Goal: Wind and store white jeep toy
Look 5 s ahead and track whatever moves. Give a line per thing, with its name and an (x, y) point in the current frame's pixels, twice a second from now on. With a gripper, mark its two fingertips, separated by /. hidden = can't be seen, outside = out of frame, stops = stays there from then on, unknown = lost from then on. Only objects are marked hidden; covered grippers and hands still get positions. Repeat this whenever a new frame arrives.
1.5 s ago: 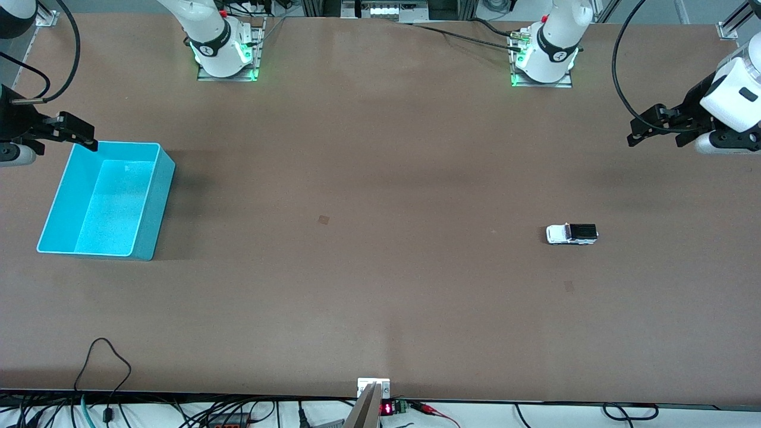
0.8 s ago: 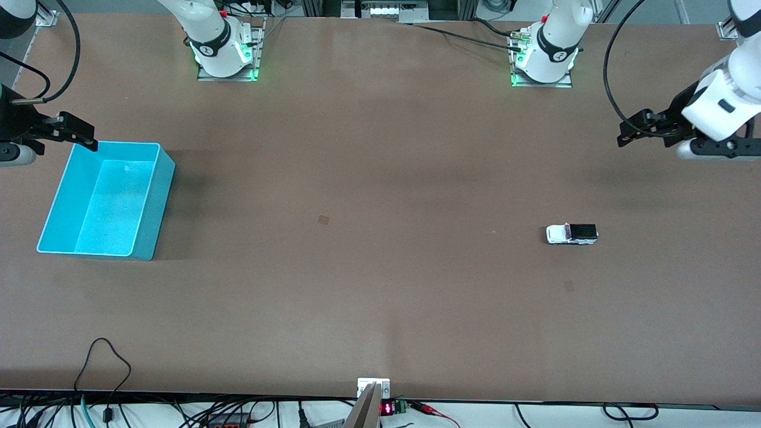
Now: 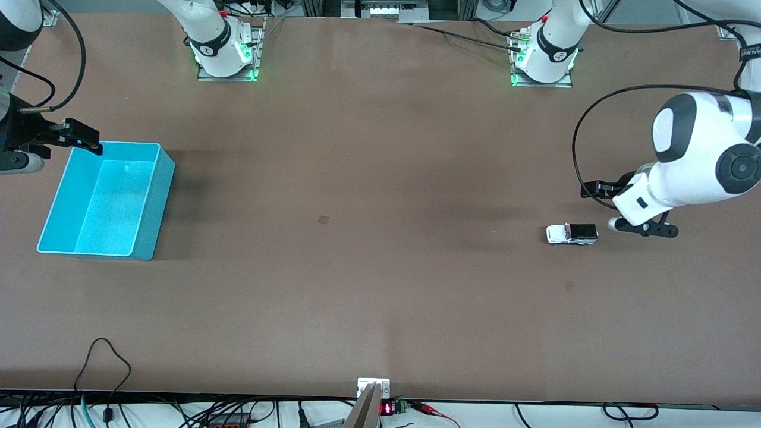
robot's left gripper: (583, 193)/(619, 198) (584, 205)/(613, 223) (588, 208)/(603, 238) (582, 220)/(585, 252) (580, 216)/(581, 247) (581, 215)/(582, 246) (581, 217)/(582, 247) (578, 218)/(579, 245) (577, 225)/(577, 241) (580, 221)/(579, 237) (577, 212)/(578, 229)
robot's right gripper: (52, 155)/(99, 151) (62, 161)/(107, 157) (69, 162)/(113, 158) (73, 163)/(116, 159) stops

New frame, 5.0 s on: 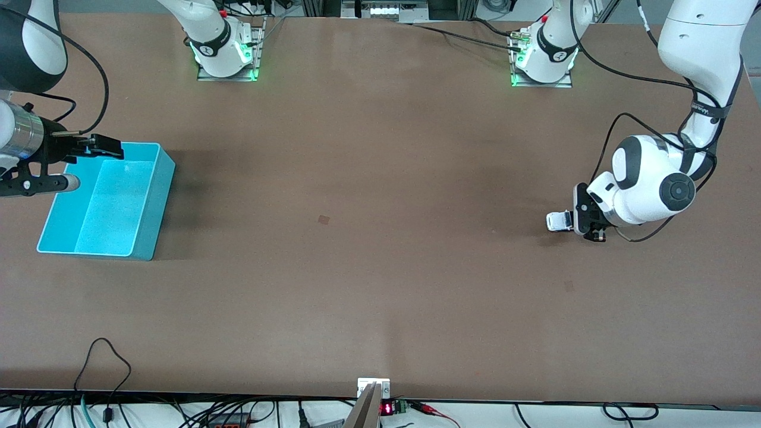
white toy jeep with black roof: (572, 221) (571, 221) (570, 220) (570, 220) (570, 220) (574, 220) (582, 220) (589, 219) (597, 219) (604, 219) (613, 219)
robot's left gripper: (577, 212)/(578, 229) (575, 211)/(576, 227) (574, 210)/(575, 227) (574, 211)/(575, 227) (574, 211)/(574, 227) (579, 211)/(580, 227) (587, 211)/(589, 227) (594, 211)/(595, 227) (602, 210)/(603, 227) (609, 210)/(611, 227) (618, 210)/(620, 226)

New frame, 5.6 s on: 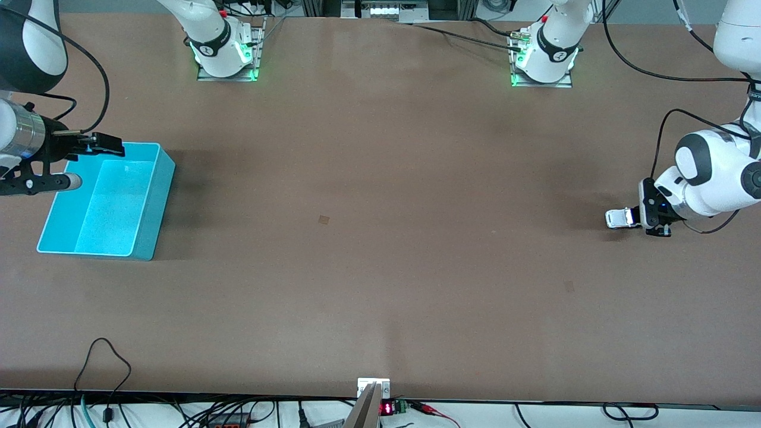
white toy jeep with black roof: (630, 218) (621, 218) (590, 219) (538, 220) (474, 222) (408, 224) (347, 225) (287, 227) (255, 228) stops
robot's left gripper: (636, 210)/(638, 226) (626, 205)/(626, 232) (637, 198)/(635, 230) (623, 205)/(620, 237) (584, 209)/(580, 242) (554, 208)/(563, 241) (549, 222)/(575, 249) (580, 230)/(616, 247) (610, 226)/(651, 236) (624, 207)/(667, 209) (633, 175)/(678, 176)
robot's right gripper: (79, 156)/(121, 152) (79, 156)/(121, 152) (79, 156)/(121, 152) (80, 154)/(122, 149) (80, 153)/(122, 149) (80, 153)/(122, 149) (81, 153)/(123, 149) (88, 155)/(130, 150) (99, 158)/(138, 149) (121, 166)/(156, 150) (176, 192)/(200, 163)

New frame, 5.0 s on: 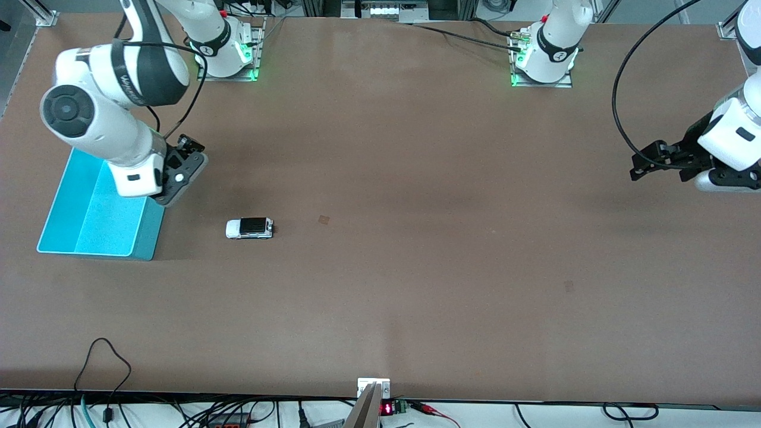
white toy jeep with black roof: (250, 228) (250, 228) (250, 228) (250, 228) (250, 228) (249, 228) (228, 227) (162, 211) (112, 186) (108, 180) (113, 185)
robot's left gripper: (633, 176)/(678, 177) (634, 166)/(679, 167) (642, 160)/(687, 159) (637, 156)/(682, 156) stops
robot's right gripper: (175, 191)/(199, 162) (220, 209)/(229, 177) (241, 222)/(245, 192) (251, 231)/(254, 202) (256, 235)/(259, 206) (259, 234)/(260, 217) (234, 236)/(243, 220) (156, 222)/(175, 211) (91, 194)/(113, 189) (99, 194)/(120, 193) (103, 196)/(122, 195)

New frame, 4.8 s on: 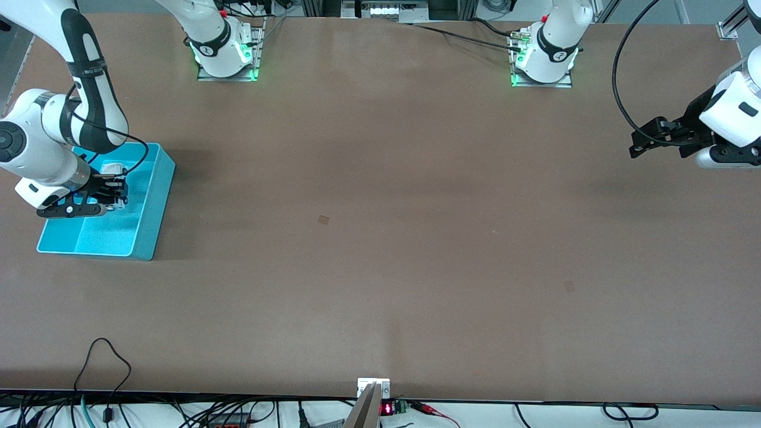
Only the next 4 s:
robot's right gripper: (103, 197)/(123, 196) (103, 194)/(122, 194) (107, 193)/(126, 193) (109, 193)/(129, 193) (99, 195)/(132, 195) (71, 198)/(109, 198) (49, 192)/(94, 185) (49, 170)/(96, 161) (46, 162)/(94, 153)

